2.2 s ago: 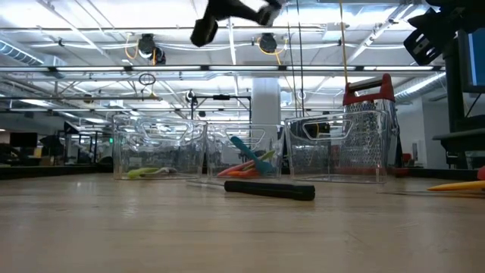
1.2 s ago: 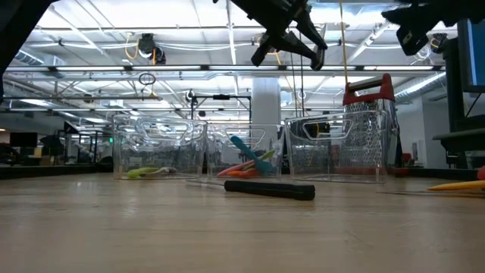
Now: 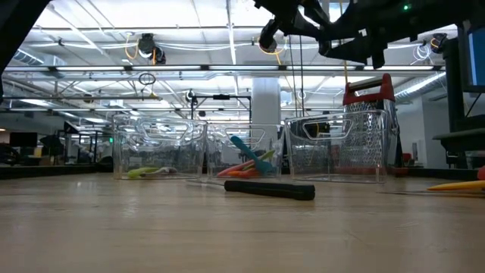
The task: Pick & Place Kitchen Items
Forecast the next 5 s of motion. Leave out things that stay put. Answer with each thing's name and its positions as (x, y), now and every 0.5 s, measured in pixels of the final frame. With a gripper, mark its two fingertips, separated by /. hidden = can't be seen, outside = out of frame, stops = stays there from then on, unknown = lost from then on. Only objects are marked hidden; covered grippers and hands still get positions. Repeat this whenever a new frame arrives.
small knife with dark handle: (324, 20) (327, 15) (328, 18) (329, 21) (331, 38) (334, 71) (333, 80) (328, 68) (330, 64) (338, 75) (350, 86)
robot's left gripper: (325, 31)/(330, 26) (330, 27)/(334, 22) (331, 27)/(335, 22) (322, 43)/(338, 26) (278, 44)/(296, 30) (241, 61)/(258, 58) (225, 93)/(243, 93) (219, 98)/(236, 98) (193, 81)/(210, 75) (167, 87)/(184, 78) (167, 91)/(183, 84)
robot's right gripper: (318, 38)/(327, 53) (318, 35)/(322, 47) (319, 39)/(321, 45) (319, 41)/(322, 48) (325, 52)/(328, 59) (329, 87)/(333, 95) (334, 100)/(338, 107) (328, 73)/(330, 79) (344, 86)/(346, 88) (348, 92)/(353, 97) (353, 77)/(361, 84)

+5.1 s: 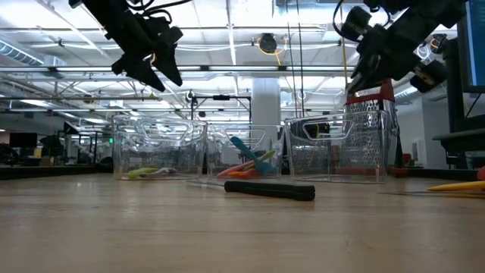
small knife with dark handle: (352, 88) (353, 105) (337, 132) (336, 147) (343, 159) (350, 171) (352, 176) stops
robot's left gripper: (167, 91)/(183, 85) (184, 90)/(194, 81) (187, 90)/(194, 79) (187, 90)/(194, 79) (187, 89)/(194, 79) (189, 87)/(194, 75) (189, 85)/(196, 67) (186, 67)/(198, 40) (200, 44)/(216, 6) (210, 64)/(246, 28) (224, 74)/(260, 44)
robot's right gripper: (353, 76)/(362, 83) (341, 96)/(350, 101) (329, 120)/(339, 126) (329, 126)/(340, 132) (323, 116)/(341, 126) (332, 78)/(336, 82) (342, 44)/(342, 44) outside outside outside outside

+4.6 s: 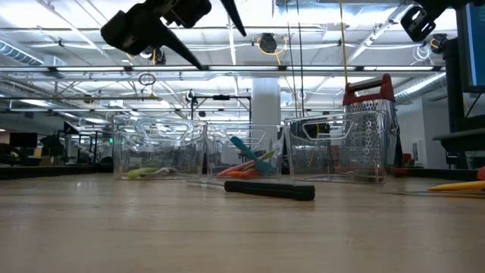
knife with thick black handle: (258, 189) (258, 189) (258, 189) (258, 189) (258, 189) (249, 190) (239, 190) (242, 188) (302, 79) (316, 35) (327, 8)
robot's left gripper: (207, 69)/(245, 36) (227, 79)/(265, 50) (249, 150)/(287, 122) (244, 179)/(281, 157) (218, 231)/(266, 213) (202, 237)/(240, 228) (218, 233)/(225, 231) (230, 202)/(238, 198) (314, 80)/(317, 74) outside outside
robot's right gripper: outside outside outside outside outside outside outside outside outside outside outside/(368, 1)

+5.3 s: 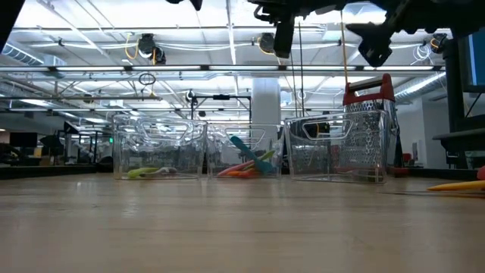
knife with thick black handle: (330, 7) (332, 5) (333, 6) (333, 7) (340, 20) (349, 68) (355, 99) (356, 121) (344, 127) (346, 139) (348, 151)
robot's left gripper: outside outside outside (359, 5)/outside (354, 23)/outside (337, 65)/(359, 6) (294, 75)/(318, 36) (277, 78)/(298, 48) (265, 91)/(286, 66) (263, 93)/(283, 69) (262, 94)/(281, 71)
robot's right gripper: outside/(349, 25) outside/(332, 23) outside/(326, 22) (330, 5)/(327, 14) (331, 9)/(328, 18) (320, 59)/(321, 65) (336, 111)/(339, 116) (337, 120)/(341, 125) (330, 126)/(335, 130) (338, 133)/(343, 136) (338, 132)/(343, 136)

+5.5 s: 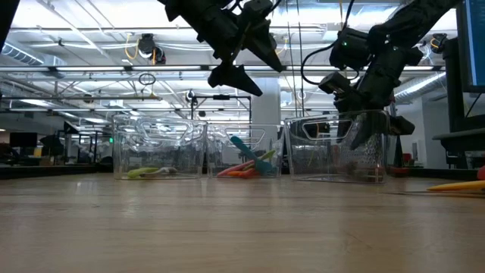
knife with thick black handle: (349, 164) (334, 175) (331, 175) stops
robot's left gripper: (262, 94)/(281, 71) (263, 94)/(281, 70) (263, 94)/(282, 69) (270, 83)/(288, 55) (289, 52)/(314, 12) (294, 29)/outside (314, 12)/outside (357, 8)/outside outside (440, 8)/outside (462, 24)/outside
robot's right gripper: (337, 140)/(349, 148) (336, 133)/(345, 140) (338, 99)/(338, 100) (351, 53)/(351, 53) (380, 7)/(380, 7) outside (398, 32)/(398, 32) (410, 20)/(410, 20) (402, 36)/(402, 36) (391, 47)/(391, 47) (387, 60)/(387, 60)

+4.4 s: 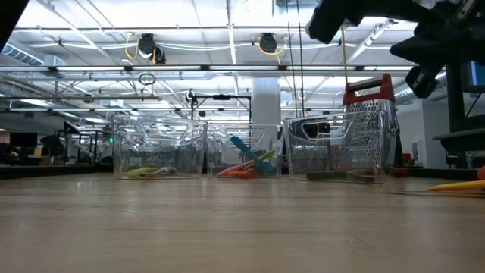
robot's left gripper: (439, 9)/outside (454, 24)/outside (476, 63)/outside (478, 68)/outside (252, 76)/(313, 42) (192, 80)/(238, 69) (185, 116)/(223, 108) (178, 114)/(208, 79) (170, 114)/(199, 79) (179, 101)/(206, 55) (179, 98)/(206, 50)
robot's right gripper: (392, 51)/(392, 51) (387, 59)/(387, 60) (386, 51)/(386, 52) (392, 44)/(392, 45) outside (411, 4)/(411, 4) (469, 32)/(469, 32) outside outside outside outside

